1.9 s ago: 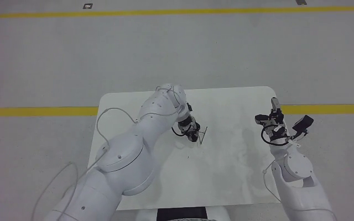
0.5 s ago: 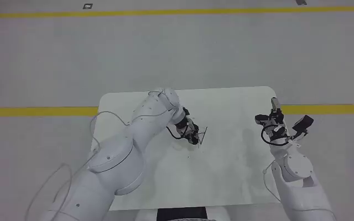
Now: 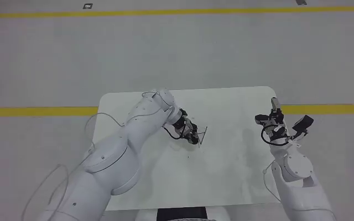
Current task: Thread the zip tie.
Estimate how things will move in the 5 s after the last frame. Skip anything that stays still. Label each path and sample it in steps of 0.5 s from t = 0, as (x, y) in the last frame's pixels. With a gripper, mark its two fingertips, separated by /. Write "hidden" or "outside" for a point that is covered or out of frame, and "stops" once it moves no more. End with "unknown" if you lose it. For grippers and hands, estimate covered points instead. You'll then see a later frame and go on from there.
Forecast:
black zip tie: (197, 136) (197, 135) (196, 134) (195, 133) (196, 132) (194, 134) (191, 132) stops
robot's left gripper: (198, 141)/(199, 141) (197, 141)/(197, 141) (196, 139)/(196, 139) (196, 138)/(196, 138) (195, 137)/(195, 137) (195, 139)/(195, 139) (192, 135)/(192, 135) (193, 137)/(193, 137) (193, 132)/(193, 132) stops

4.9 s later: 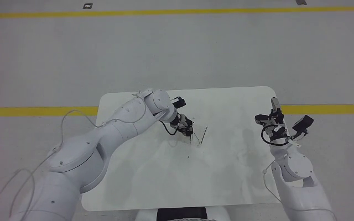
black zip tie: (192, 131) (193, 130) (193, 126) (190, 123) (185, 126) (178, 127) (173, 127) (168, 127) (166, 127) (166, 128) (170, 128)
robot's left gripper: (193, 132)/(193, 132) (193, 132)/(193, 132) (194, 125)/(194, 125) (192, 122)/(192, 122) (187, 129)/(187, 129) (182, 129)/(182, 129) (180, 128)/(180, 128) (167, 126)/(167, 126) (169, 127)/(169, 128) (167, 129)/(167, 129) (170, 129)/(170, 129)
robot's right gripper: (276, 96)/(260, 115) (276, 96)/(260, 115) (276, 96)/(260, 115) (276, 96)/(260, 115) (276, 96)/(260, 115) (276, 96)/(260, 115) (276, 96)/(260, 115) (276, 96)/(260, 115) (275, 95)/(259, 114) (230, 94)/(230, 115) (224, 100)/(226, 121)

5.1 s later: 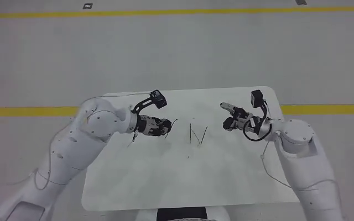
black zip tie: (170, 128) (170, 127) (170, 127) (170, 127) (171, 128) (172, 129) (173, 131) (174, 134) (175, 137) (175, 137) (173, 135)
robot's left gripper: (171, 129)/(171, 129) (171, 128)/(171, 128) (171, 128)/(171, 128) (171, 128)/(171, 128) (172, 129)/(172, 129) (173, 130)/(173, 130) (174, 132)/(174, 132) (175, 134)/(176, 135) (176, 139)/(176, 139) (176, 138)/(176, 138) (174, 136)/(175, 136)
robot's right gripper: (222, 103)/(225, 123) (212, 104)/(218, 125) (214, 98)/(214, 118) (213, 106)/(212, 111) (206, 112)/(210, 109) (192, 125)/(206, 109) (182, 140)/(195, 114) (178, 145)/(191, 116) (172, 149)/(183, 117) stops

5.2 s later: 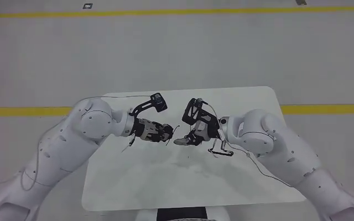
black zip tie: (172, 134) (171, 136) (171, 138) (171, 138) (171, 138) (171, 137) (171, 135) (177, 125) (183, 114) (188, 104) (189, 101)
robot's left gripper: (173, 136)/(173, 136) (172, 137)/(172, 137) (172, 139)/(172, 139) (171, 139)/(172, 140) (171, 139)/(172, 140) (172, 140)/(172, 140) (171, 138)/(171, 139) (157, 119)/(169, 139) (149, 115)/(164, 134) (154, 116)/(162, 126) (153, 114)/(151, 110)
robot's right gripper: (175, 146)/(188, 112) (173, 144)/(182, 119) (176, 137)/(179, 125) (176, 137)/(179, 127) (176, 136)/(178, 129) (177, 132)/(177, 132) (179, 129)/(179, 129) (183, 120)/(184, 119) (188, 112)/(188, 111) (193, 104)/(193, 103) (194, 101)/(194, 100)

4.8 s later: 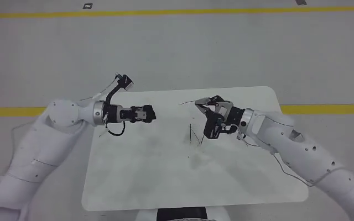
black zip tie: (190, 102) (189, 100) (179, 104) (174, 108) (171, 110) (168, 111) (165, 112) (164, 112) stops
robot's left gripper: (154, 114)/(154, 115) (154, 114)/(151, 108) (159, 114)/(136, 92) (164, 119)/(138, 90) (168, 119)/(143, 86) (171, 121)/(145, 86) (173, 121)/(151, 89) (171, 114)/(165, 102) (172, 114)/(166, 104) (172, 112)/(170, 108) (174, 115)/(170, 106)
robot's right gripper: (195, 102)/(195, 102) (194, 101)/(194, 100) (187, 106)/(187, 106) (183, 110)/(184, 109) (180, 111)/(180, 110) (178, 111)/(178, 111) (174, 114)/(174, 113) stops

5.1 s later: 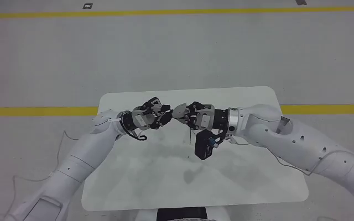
black zip tie: (162, 113) (163, 113) (164, 113) (163, 114) (163, 114) (162, 114) (159, 116) (153, 117) (149, 117) (146, 116) (145, 116)
robot's left gripper: (174, 115)/(170, 107) (173, 113)/(172, 110) (173, 114)/(171, 110) (172, 113)/(171, 110) (172, 113)/(171, 111) (172, 113)/(172, 113) (168, 114)/(167, 113) (165, 117)/(165, 117) (155, 114)/(155, 114) stops
robot's right gripper: (172, 115)/(172, 114) (172, 115)/(172, 114) (174, 114)/(174, 114) (174, 115)/(174, 114) (172, 116)/(172, 115) (172, 117)/(172, 116) (177, 123)/(179, 100) (183, 131)/(192, 90) (183, 131)/(192, 90) (183, 131)/(192, 90) (190, 137)/(196, 100)

